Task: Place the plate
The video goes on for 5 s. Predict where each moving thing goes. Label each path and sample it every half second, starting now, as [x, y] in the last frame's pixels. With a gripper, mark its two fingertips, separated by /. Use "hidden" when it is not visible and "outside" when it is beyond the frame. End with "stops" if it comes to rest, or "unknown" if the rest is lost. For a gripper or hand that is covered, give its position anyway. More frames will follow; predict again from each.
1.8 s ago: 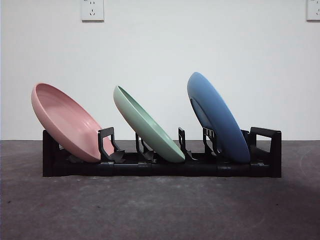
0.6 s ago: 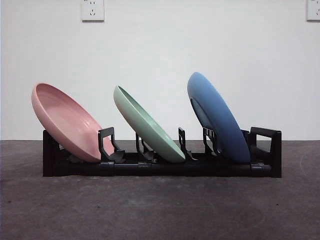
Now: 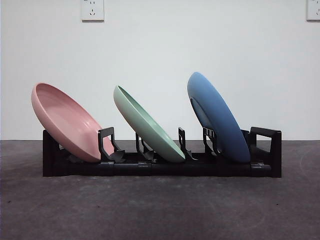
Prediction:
blue plate: [219, 118] [219, 118] [219, 118] [219, 117] [214, 103] [212, 58] [235, 40] [248, 78] [184, 151] [149, 198] [149, 205]
right gripper: outside [269, 34]/[295, 50] [212, 59]/[236, 69] [181, 79]/[196, 82] [186, 71]/[191, 70] [186, 49]/[190, 47] outside [276, 61]/[280, 55] [206, 165]/[212, 153] [169, 229]/[181, 218] [172, 160]/[189, 156]

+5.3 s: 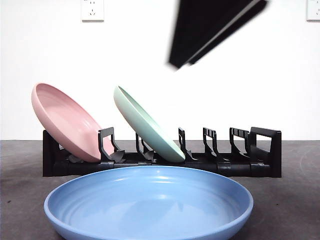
pink plate: [73, 122] [73, 122] [73, 122] [72, 122] [53, 88] [28, 67] [23, 68] [31, 141] [87, 167] [141, 198] [149, 200]
left gripper: outside outside [31, 96]/[58, 90] [37, 97]/[47, 96] [14, 68]/[19, 68] outside outside outside [10, 154]/[12, 150] [53, 192]/[68, 187] [30, 203]/[78, 185]
right gripper: [174, 67]/[189, 63] [255, 58]/[274, 64] [268, 55]/[288, 61] [270, 55]/[290, 61] [270, 56]/[290, 61] [277, 58]/[297, 61] [278, 59]/[298, 61] [278, 53]/[298, 56] [284, 33]/[305, 38] [286, 25]/[308, 32] [275, 28]/[297, 35]

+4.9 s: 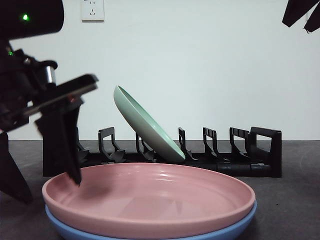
green plate: [149, 124] [149, 124] [149, 124] [149, 124] [149, 124] [149, 124] [147, 85] [162, 28] [213, 20] [243, 55] [171, 118]
right gripper: [286, 25]/[308, 32] [230, 38]/[252, 49] [148, 47]/[170, 57] [114, 72]/[135, 79] [111, 93]/[129, 96] [114, 99]/[122, 98] [117, 58]/[122, 56] [117, 13]/[122, 10] outside [264, 39]/[268, 32] [188, 122]/[191, 113]

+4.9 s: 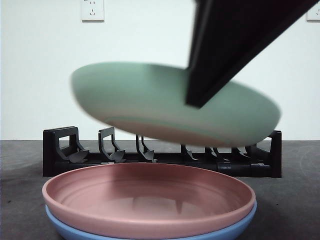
green plate: [175, 105] [153, 170] [151, 182] [150, 189] stops
right gripper: [194, 106]/[197, 97] [168, 181]/[171, 171] [158, 90]/[168, 87] [198, 41]/[214, 42] [275, 44]/[298, 47] [293, 41]/[319, 46] [293, 41]/[319, 46] [292, 40]/[319, 45] [297, 32]/[319, 37] [302, 24]/[319, 29] outside

